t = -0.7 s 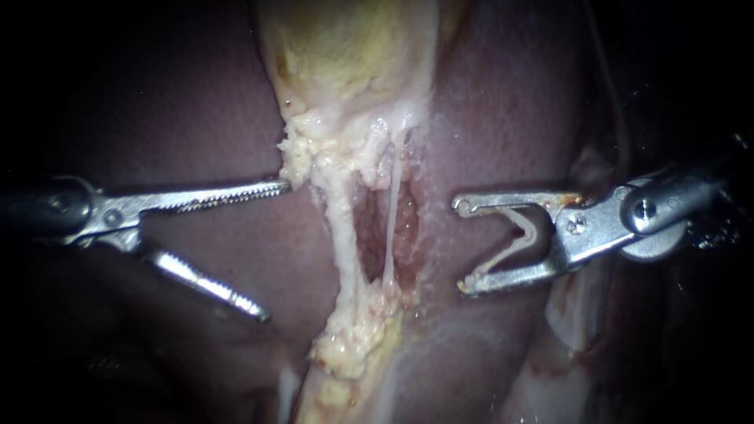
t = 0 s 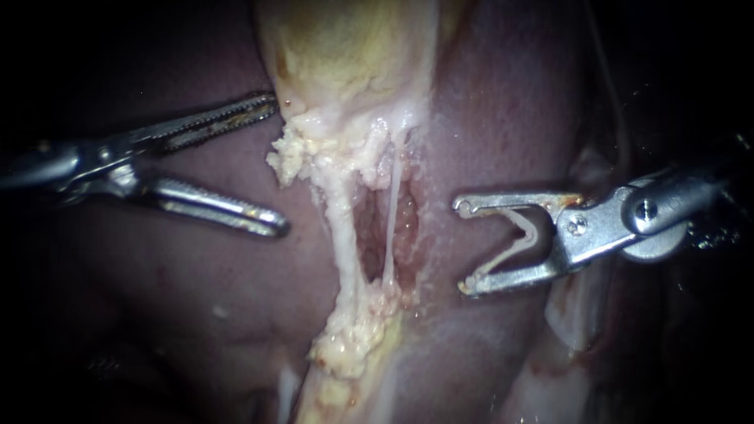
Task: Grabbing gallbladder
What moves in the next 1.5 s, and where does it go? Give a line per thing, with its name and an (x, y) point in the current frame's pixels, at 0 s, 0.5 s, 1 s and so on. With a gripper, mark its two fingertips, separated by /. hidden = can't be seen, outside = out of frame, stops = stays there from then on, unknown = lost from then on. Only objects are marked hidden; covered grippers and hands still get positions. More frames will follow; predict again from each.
yellowish gallbladder: (351, 71) (369, 67) (358, 67) (337, 62)
left gripper: (276, 102)/(286, 227) (330, 119)/(341, 145) (301, 115)/(308, 133) (264, 91)/(270, 111)

